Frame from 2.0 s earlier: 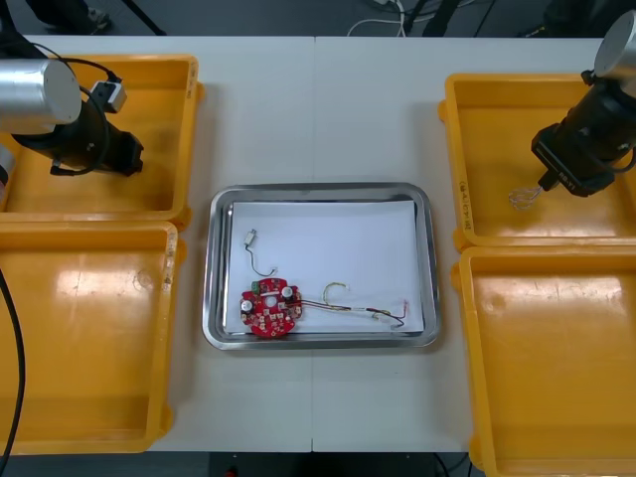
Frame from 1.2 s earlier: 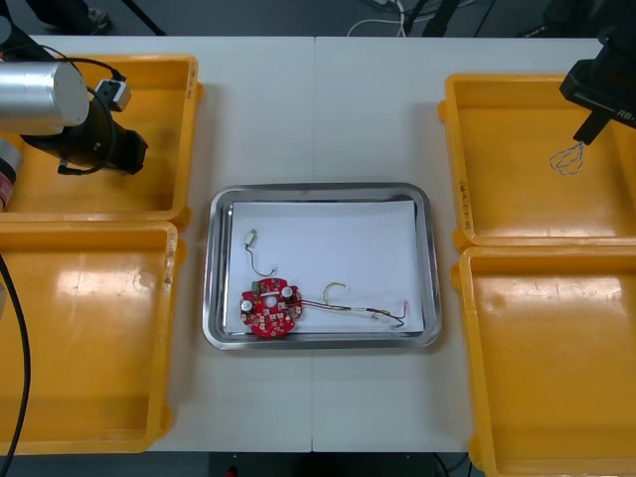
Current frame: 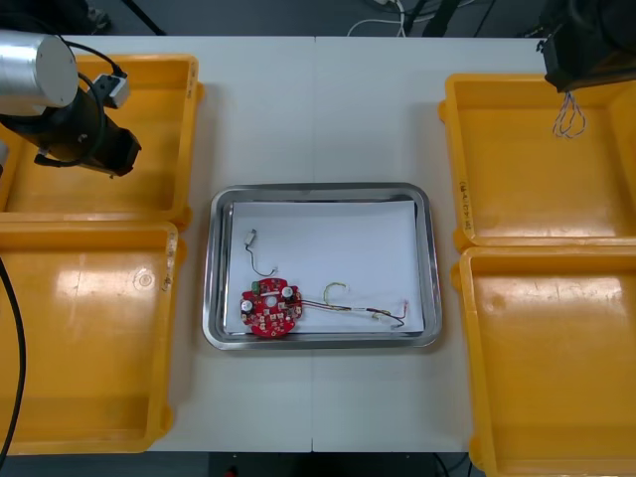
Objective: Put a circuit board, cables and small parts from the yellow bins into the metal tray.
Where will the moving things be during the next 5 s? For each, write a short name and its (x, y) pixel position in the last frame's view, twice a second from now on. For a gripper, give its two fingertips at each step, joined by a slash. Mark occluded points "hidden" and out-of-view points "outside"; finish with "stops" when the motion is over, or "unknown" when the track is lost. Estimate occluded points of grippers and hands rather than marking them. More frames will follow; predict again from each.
twisted blue-white cable bundle: (559, 87) (481, 131) (431, 146) (406, 192) (395, 217) (382, 223) (365, 226) (360, 229) (360, 234) stops
small metal part with coiled wire: (116, 165) (75, 162) hidden (129, 165) (136, 166) (140, 167) (140, 167) stops
robot's left gripper: (123, 166)/(117, 165) (85, 162)/(79, 160) (79, 148)/(72, 145) (120, 155)/(113, 154) (145, 165)/(137, 164) (147, 164)/(140, 163) (148, 165)/(141, 163) (149, 165)/(142, 164) stops
robot's right gripper: (562, 88)/(562, 88) (482, 132)/(482, 131) (430, 149)/(431, 149) (402, 198)/(403, 197) (398, 214)/(398, 214) (382, 223)/(382, 222) (368, 228)/(369, 227) (363, 227)/(363, 226) (364, 239)/(367, 223) (379, 255)/(384, 225) (390, 217)/(399, 187)

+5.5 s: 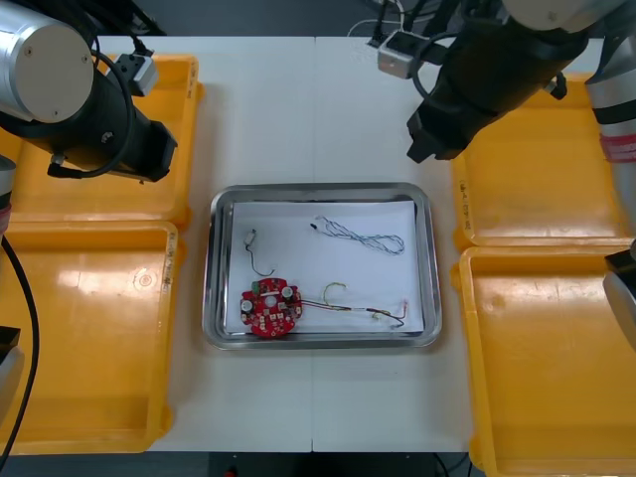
small metal part with coiled wire: (146, 170) (160, 175) hidden hidden hidden hidden hidden hidden hidden (268, 235) (268, 235)
robot's left gripper: (154, 167)/(147, 166) (160, 169)/(153, 168) (200, 184)/(193, 184) (243, 198)/(236, 197) (265, 211)/(259, 211) (275, 225)/(269, 225) (282, 230)/(261, 227) (287, 229)/(258, 226) (278, 229)/(248, 225) (249, 213)/(216, 212) (207, 177)/(173, 182)
robot's right gripper: (412, 158)/(431, 133) (467, 119)/(495, 104) (512, 125)/(544, 115) (564, 187)/(600, 178) (597, 241)/(634, 240) (603, 286)/outside (611, 287)/outside (605, 263)/outside (576, 269)/(613, 273) stops

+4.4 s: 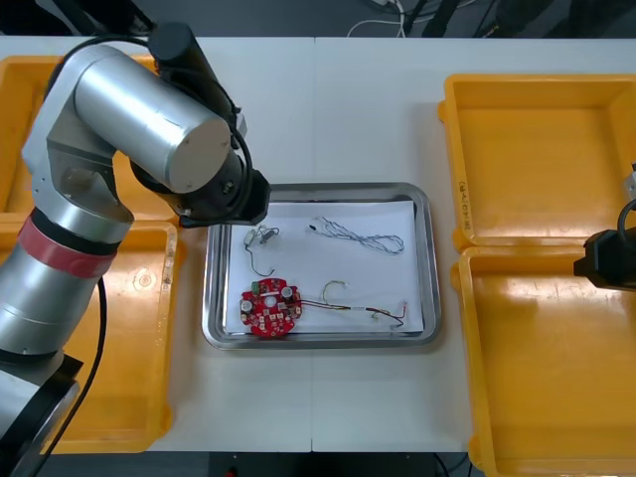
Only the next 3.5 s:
robot's left gripper: (257, 214)/(224, 212) (220, 180)/(185, 184) (159, 181)/(124, 187) (111, 204)/(75, 210) (83, 223)/(45, 228) (48, 248)/(7, 253) (37, 259)/outside (33, 265)/outside

